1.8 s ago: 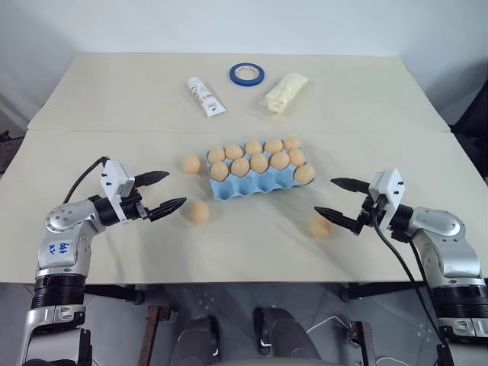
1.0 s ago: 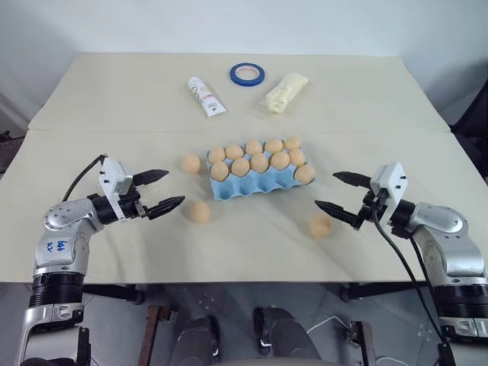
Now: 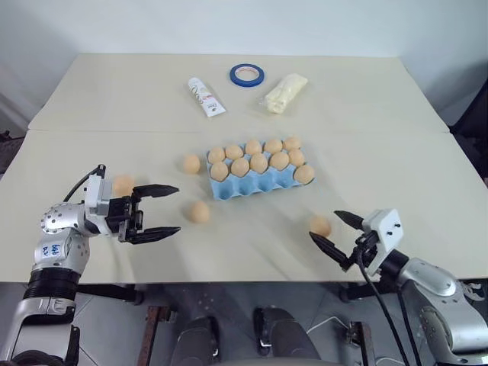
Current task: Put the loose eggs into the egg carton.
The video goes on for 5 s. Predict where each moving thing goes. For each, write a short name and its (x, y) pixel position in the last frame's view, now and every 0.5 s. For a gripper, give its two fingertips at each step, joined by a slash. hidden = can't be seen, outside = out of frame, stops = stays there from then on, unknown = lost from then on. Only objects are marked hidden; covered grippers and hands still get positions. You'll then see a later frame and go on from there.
brown egg: (321, 226) (326, 227) (323, 190) (303, 174) (290, 175) stops
left gripper: (179, 190)/(181, 228) (175, 191)/(177, 230) (173, 187)/(176, 226) (169, 183)/(174, 221) (167, 182)/(174, 220) (162, 179)/(172, 215) (142, 187)/(160, 219) (132, 196)/(159, 221) (148, 198)/(176, 217) (174, 200)/(197, 213) (191, 200)/(213, 208)
right gripper: (333, 212)/(309, 232) (329, 217)/(309, 230) (327, 183)/(306, 192) (307, 166)/(286, 177) (293, 160)/(268, 176) (294, 160)/(271, 183) (312, 179)/(298, 209) (323, 194)/(318, 228) (326, 194)/(322, 229) (327, 192)/(323, 226) (329, 188)/(324, 222)

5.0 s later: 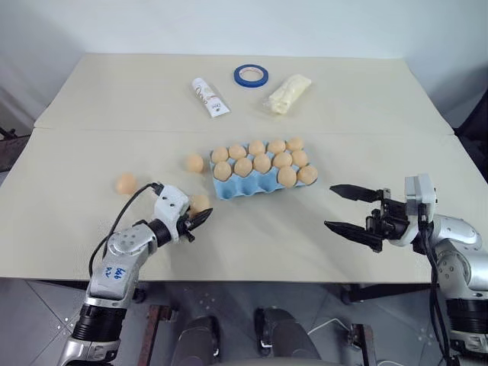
brown egg: (199, 206) (232, 165) (265, 163) (270, 178) stops
brown egg: (194, 163) hidden (197, 163) (197, 163) (197, 163) (197, 163) (196, 163) (195, 163) (194, 160) (193, 157) (208, 151)
left gripper: (191, 200)/(213, 208) (228, 162)/(247, 171) (261, 160)/(279, 171) (271, 160)/(288, 180) (229, 188)/(246, 210) (180, 194)/(200, 215) (132, 182)/(160, 197) (117, 162)/(148, 174) (147, 158)/(171, 168) (176, 153)/(194, 162) (205, 145)/(221, 158)
right gripper: (329, 188)/(324, 222) (331, 186)/(323, 221) (332, 190)/(322, 223) (331, 188)/(321, 222) (324, 181)/(320, 216) (322, 177)/(320, 213) (323, 177)/(322, 211) (323, 176)/(321, 209) (323, 181)/(322, 214) (324, 185)/(323, 218) (325, 186)/(324, 219)

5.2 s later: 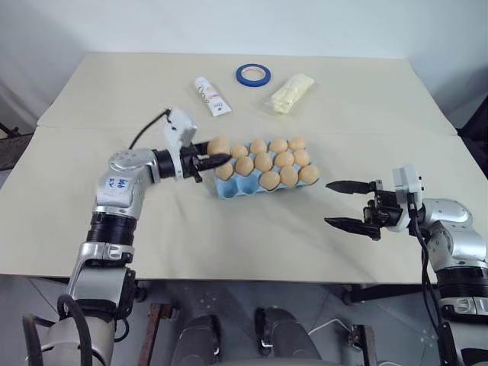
brown egg: (219, 148) (242, 168) (249, 185) stops
brown egg: hidden (128, 183) (128, 183) (128, 183) (131, 182) (133, 181) (129, 181) (129, 176) (219, 162) (224, 177) (227, 187)
left gripper: (216, 142)/(232, 156) (239, 160)/(255, 176) (246, 156)/(261, 178) (153, 122)/(181, 136) (76, 181)/(111, 182) (79, 181)/(112, 184) (118, 166)/(147, 173) (128, 165)/(146, 170) (226, 149)/(237, 162) (229, 153)/(243, 171) (225, 143)/(242, 165)
right gripper: (326, 185)/(324, 219) (326, 187)/(324, 220) (330, 185)/(328, 219) (331, 175)/(328, 210) (329, 169)/(326, 203) (323, 172)/(321, 204) (324, 175)/(322, 208) (326, 178)/(324, 210) (327, 175)/(323, 208) (330, 176)/(326, 208) (332, 176)/(327, 208)

